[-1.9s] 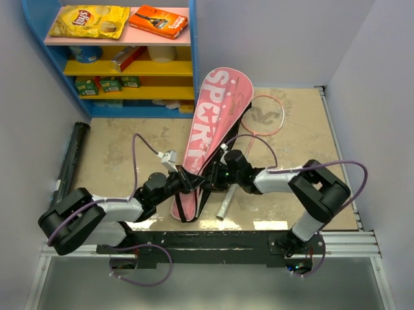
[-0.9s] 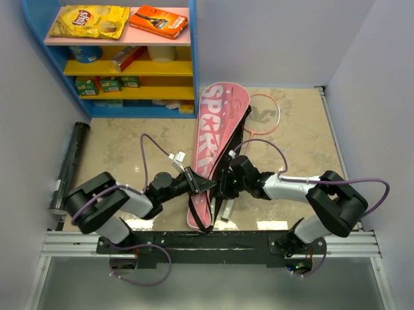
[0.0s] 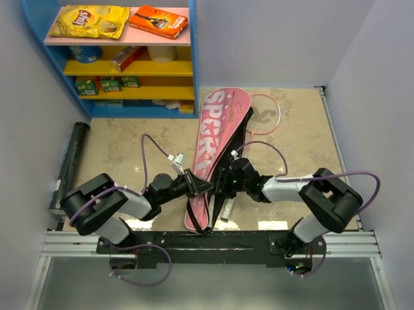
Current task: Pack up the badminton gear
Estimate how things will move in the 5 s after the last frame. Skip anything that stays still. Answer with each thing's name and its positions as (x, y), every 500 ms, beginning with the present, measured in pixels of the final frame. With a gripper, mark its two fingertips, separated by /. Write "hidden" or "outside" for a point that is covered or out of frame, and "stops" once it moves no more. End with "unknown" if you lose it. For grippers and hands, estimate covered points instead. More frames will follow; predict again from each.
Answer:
pink SPORT racket bag: (219, 151) (219, 156) (219, 156) (219, 154) (219, 152) (219, 152) (219, 151) (223, 146) (224, 142) stops
pink badminton racket with white grip: (248, 147) (248, 147) (248, 147) (248, 147) (249, 147) (253, 148) (265, 157) (271, 167) (271, 170) (257, 174) (244, 170)
pink badminton racket with white grip: (221, 153) (221, 158) (221, 158) (221, 156) (220, 154) (220, 154) (221, 152) (224, 147) (225, 143) stops
robot's left gripper: (214, 186)/(214, 186) (215, 193)/(215, 193) (213, 192)/(214, 192) (211, 188)/(211, 188) (210, 186)/(210, 186) (210, 186)/(210, 186) (210, 185)/(211, 185) (215, 174)/(216, 174) (218, 169)/(218, 169) stops
robot's right gripper: (206, 191)/(212, 193) (220, 174)/(232, 176) (247, 158)/(255, 160) (246, 157)/(253, 159) (243, 158)/(250, 160) (249, 161)/(249, 161) (267, 161)/(267, 161) (269, 175)/(269, 175) (272, 176)/(272, 176) (257, 179)/(257, 179) (244, 173)/(244, 173)

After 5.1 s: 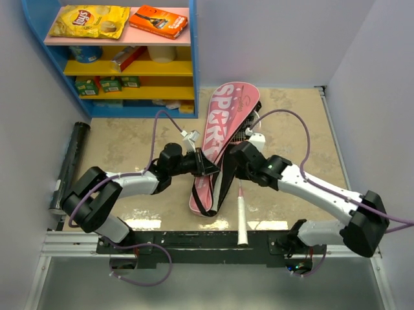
pink badminton racket with white grip: (241, 168) (238, 155) (236, 148) (235, 148) (235, 147) (234, 147) stops
robot's right gripper: (240, 170)/(240, 170) (235, 156)/(235, 156) (231, 151)/(238, 153) (233, 162)/(240, 164) (225, 192)/(230, 193) (220, 192)/(223, 193) (213, 190)/(217, 191) (231, 174)/(239, 177) (233, 178)/(242, 181) (229, 172)/(238, 174) (231, 170)/(231, 170)

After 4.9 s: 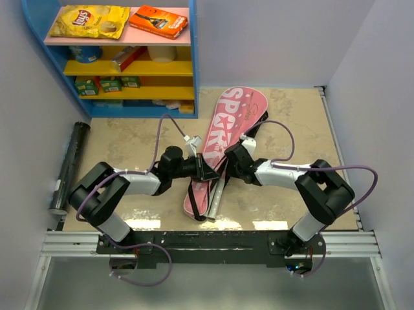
pink SPORT racket bag: (228, 145) (232, 147) (236, 149) (236, 149) (235, 151) (236, 152) (237, 151) (237, 149) (240, 150) (253, 154) (257, 154)
pink badminton racket with white grip: (230, 148) (235, 150) (241, 152) (241, 152) (239, 154) (241, 154) (243, 154) (243, 152) (245, 153) (255, 155) (260, 154)
pink badminton racket with white grip: (228, 147) (232, 149) (237, 151) (237, 151) (236, 153) (237, 154) (239, 152) (239, 150) (242, 152) (253, 154) (259, 153)
robot's left gripper: (219, 175)/(220, 175) (220, 176)/(220, 176) (222, 174)/(222, 174) (222, 173)/(222, 173) (219, 181)/(220, 181) (222, 180)/(222, 180) (226, 172)/(226, 172) (226, 170)/(226, 170) (226, 170)/(226, 170) (225, 172)/(226, 172) (224, 173)/(225, 173)
robot's right gripper: (231, 170)/(232, 171) (234, 171)/(234, 171) (252, 150)/(252, 150) (253, 177)/(259, 177) (247, 177)/(256, 180) (242, 174)/(251, 178) (239, 175)/(247, 181) (236, 172)/(239, 175) (241, 175)/(241, 175) (259, 167)/(259, 167) (265, 163)/(265, 163)

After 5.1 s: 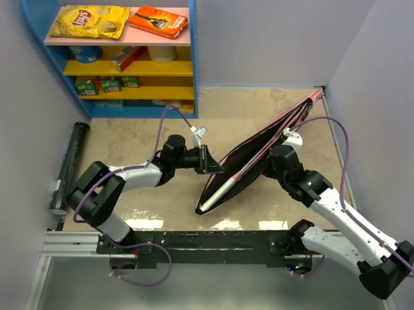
pink SPORT racket bag: (257, 154) (255, 156) (248, 155) (240, 155) (239, 156) (239, 156) (228, 144) (219, 143) stops
pink badminton racket with white grip: (260, 154) (256, 153) (247, 151) (240, 155) hidden hidden hidden hidden hidden hidden hidden
pink badminton racket with white grip: (259, 153) (255, 152) (245, 150) (239, 153) hidden hidden hidden hidden hidden hidden hidden
robot's left gripper: (224, 170)/(224, 170) (215, 158)/(216, 159) (198, 152)/(198, 152) (189, 158)/(195, 160) (188, 153)/(204, 160) (209, 171)/(224, 176) (195, 155)/(210, 154) (184, 157)/(198, 154) stops
robot's right gripper: (265, 163)/(265, 163) (254, 171)/(254, 171) (230, 178)/(230, 178) (216, 172)/(223, 173) (231, 164)/(240, 164) (264, 151)/(273, 154) (275, 153)/(284, 156) (268, 162)/(275, 164) (261, 163)/(267, 165) (261, 162)/(267, 165) (264, 161)/(270, 163)

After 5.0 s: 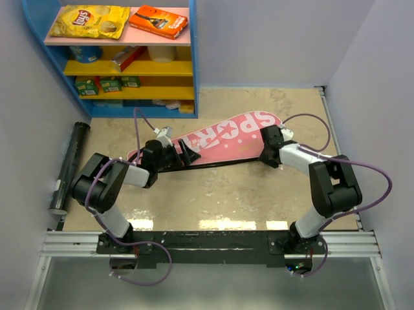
pink SPORT racket bag: (219, 143) (219, 142) (219, 141) (220, 140) (219, 143) (222, 145) (229, 147) (231, 148) (231, 148) (232, 148) (233, 150)
robot's left gripper: (187, 158)/(200, 156) (187, 158)/(200, 156) (187, 158)/(200, 156) (188, 158)/(201, 156) (195, 162)/(209, 161) (181, 140)/(199, 140) (156, 163)/(165, 161) (148, 170)/(148, 170) (139, 184)/(139, 184) (142, 184)/(142, 184) (134, 178)/(134, 178)
robot's right gripper: (264, 160)/(270, 163) (267, 160)/(268, 161) (264, 159)/(264, 159) (238, 161)/(238, 161) (211, 171)/(211, 171) (216, 174)/(216, 174) (231, 169)/(231, 169) (233, 172)/(233, 172) stops

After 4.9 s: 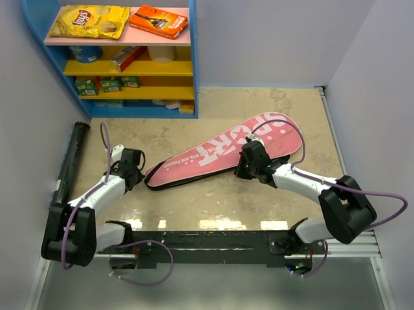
pink SPORT racket bag: (234, 150) (233, 151) (230, 153) (226, 155) (231, 156) (250, 186) (267, 183) (268, 183) (276, 189) (277, 188) (266, 163)
robot's left gripper: (134, 178)/(134, 178) (147, 168)/(147, 168) (167, 174)/(167, 174) (174, 172)/(174, 172) (180, 171)/(180, 171) (187, 171)/(187, 171) (155, 163)/(166, 160) (164, 174)/(178, 172) (184, 172)/(184, 172) (181, 177)/(181, 177) (177, 185)/(177, 185)
robot's right gripper: (236, 173)/(236, 173) (236, 173)/(236, 173) (228, 183)/(228, 183) (216, 182)/(216, 182) (193, 198)/(193, 198) (187, 208)/(187, 208) (207, 200)/(207, 200) (210, 202)/(210, 202) (206, 201)/(206, 201) (199, 200)/(199, 200) (199, 194)/(199, 194)

